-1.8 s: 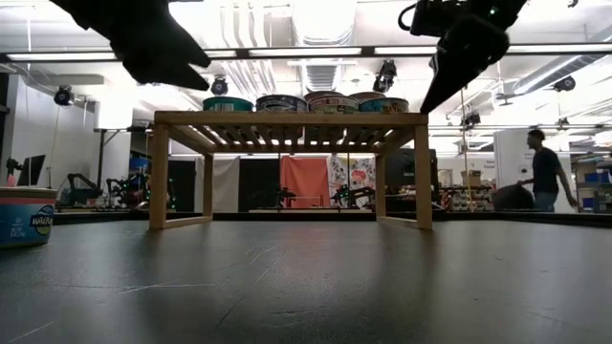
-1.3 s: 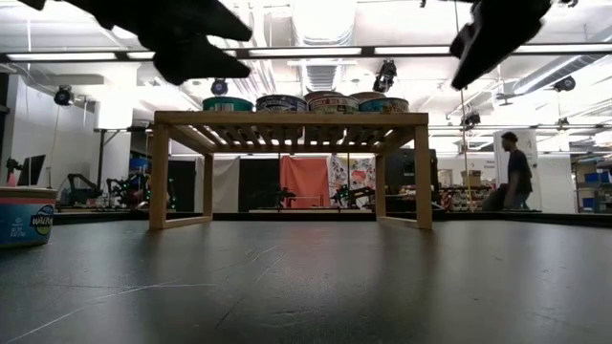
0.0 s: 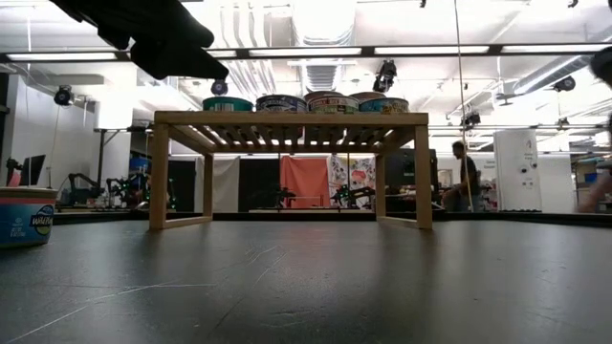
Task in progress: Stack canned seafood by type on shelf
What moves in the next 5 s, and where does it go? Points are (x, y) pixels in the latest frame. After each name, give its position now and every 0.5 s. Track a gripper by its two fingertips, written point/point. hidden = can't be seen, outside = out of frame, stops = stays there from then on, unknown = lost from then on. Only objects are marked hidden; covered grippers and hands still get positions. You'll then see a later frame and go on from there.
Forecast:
dark blue tuna can: hidden hidden hidden (608, 226) (597, 225) (585, 225) (549, 225) (513, 226) (483, 227) (479, 227) (477, 227)
left gripper: (229, 75)/(213, 39) (232, 67)/(218, 30) (235, 60)/(223, 20) (238, 53)/(229, 11) (267, 64)/(266, 24) (295, 75)/(304, 38) (314, 87)/(330, 46) (332, 99)/(356, 54) (346, 114)/(377, 64) (348, 142)/(380, 81) (348, 154)/(382, 88)
right gripper: outside outside outside outside outside (606, 195)/(610, 199) (558, 196)/(565, 200) (511, 198)/(517, 201) (478, 196)/(485, 200) (505, 181)/(513, 188) (508, 184)/(517, 191)

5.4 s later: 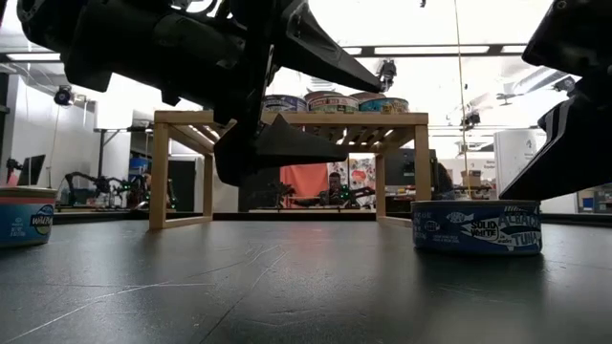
dark blue tuna can: (477, 227) (478, 227) (481, 226) (481, 226) (485, 222) (494, 211) (501, 199) (496, 179) (492, 159) (423, 33) (360, 0)
left gripper: (348, 154)/(382, 88) (344, 157)/(378, 92) (345, 167)/(380, 101) (360, 180)/(396, 114) (384, 189)/(423, 125) (408, 195)/(456, 131) (429, 195)/(482, 136) (434, 179)/(485, 132) (440, 162)/(487, 129) (386, 48)/(411, 16) (344, 7)/(350, 0)
right gripper: (498, 197)/(508, 202) (496, 183)/(504, 190) (508, 179)/(517, 188) (521, 188)/(530, 196) (531, 194)/(539, 202) (543, 197)/(551, 206) (553, 193)/(560, 202) (552, 162)/(559, 170) (551, 131)/(559, 137) (552, 17)/(557, 23) outside

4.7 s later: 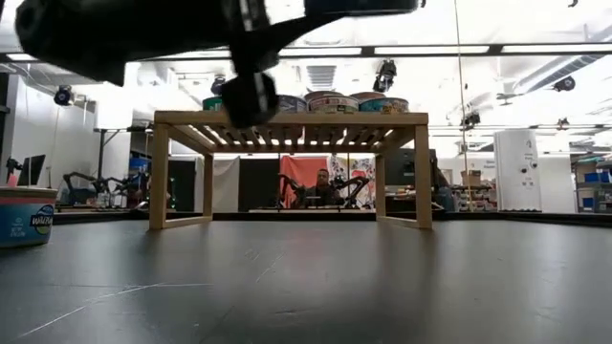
dark blue tuna can: (361, 0) (360, 0) hidden hidden hidden hidden (291, 26) (288, 34) (279, 41) (277, 52) (281, 66)
left gripper: (344, 13)/(352, 0) (343, 3)/(349, 0) (333, 0)/(339, 0) (340, 0)/(342, 0) (344, 7)/(336, 0) (325, 23)/(306, 2) (237, 26)/(234, 11) (195, 39)/(198, 28) (186, 57)/(189, 48) (187, 60)/(191, 52) (189, 61)/(192, 55)
right gripper: outside outside outside outside outside outside (299, 32)/(295, 10) (296, 41)/(295, 18) (287, 49)/(289, 25) (285, 56)/(287, 32) (288, 71)/(289, 46)

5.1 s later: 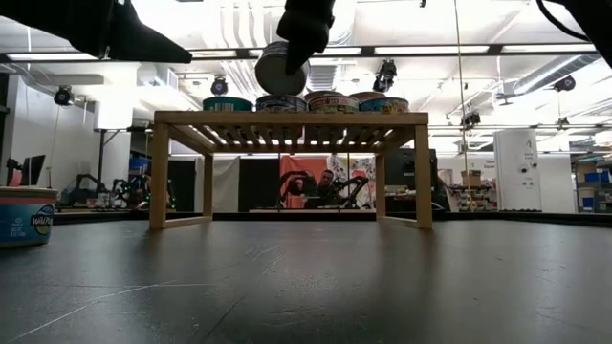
dark blue tuna can: (282, 69) (281, 73) (283, 76) (282, 79) (280, 79) (281, 80) (281, 81) (281, 84) (282, 87) stops
left gripper: (189, 61)/(192, 55) (192, 56)/(195, 50) (194, 56)/(197, 49) (194, 55)/(197, 49) (194, 55)/(197, 49) (194, 55)/(197, 49) (194, 55)/(197, 49) (194, 56)/(197, 49) (194, 56)/(196, 50) (194, 56)/(196, 50) (194, 54)/(195, 42)
right gripper: (289, 75)/(290, 49) (288, 77)/(289, 52) (289, 82)/(289, 55) (289, 84)/(289, 58) (287, 86)/(288, 60) (285, 88)/(286, 62) (283, 91)/(284, 65) (281, 95)/(283, 70) (279, 96)/(281, 73) (281, 71)/(280, 61) (299, 43)/(294, 26)

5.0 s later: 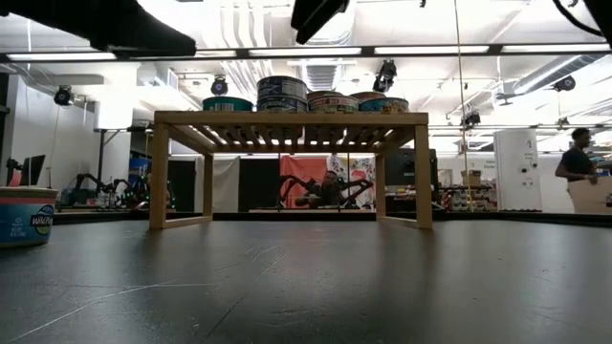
blue can with pink stripe: (10, 218) (10, 218) (10, 218) (10, 218) (10, 218) (10, 218) (10, 218) (10, 218) (27, 219) (57, 220) (78, 221)
left gripper: (194, 54)/(195, 42) (206, 43)/(199, 19) (218, 47)/(213, 10) (170, 75)/(174, 55) outside outside outside (11, 194)/(17, 188) (46, 192)/(53, 185) (105, 188)/(112, 181) (111, 186)/(120, 178)
right gripper: (299, 43)/(294, 26) (329, 44)/(323, 34) (365, 79)/(358, 68) (390, 114)/(384, 104) (397, 122)/(391, 113) stops

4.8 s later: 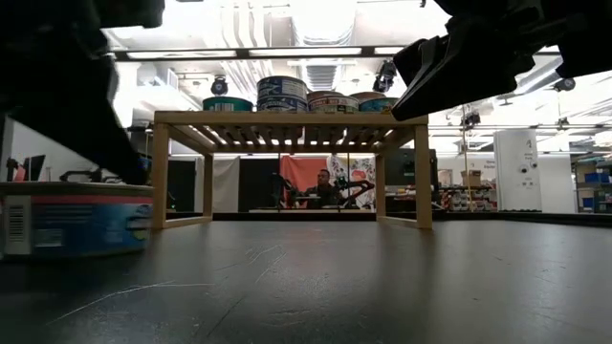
blue can with pink stripe: (75, 221) (84, 221) (110, 221) (205, 220) (282, 220) (289, 220) (289, 220) (288, 220) (286, 217) (281, 211) (282, 202)
left gripper: (140, 185)/(148, 178) (68, 186)/(78, 179) (32, 188)/(41, 181) (134, 193)/(142, 187) (220, 187)/(227, 181) (240, 140)/(249, 133) (251, 154)/(260, 144) (243, 175)/(252, 166) (235, 188)/(245, 180) (228, 190)/(237, 182) (238, 185)/(246, 177)
right gripper: (398, 121)/(391, 112) (400, 124)/(394, 115) (401, 126)/(395, 118) (399, 128)/(393, 119) (398, 130)/(393, 122) (405, 137)/(401, 129) (405, 145)/(399, 138) (379, 161)/(371, 144) (363, 178)/(350, 147) (363, 198)/(340, 146) (349, 194)/(314, 144)

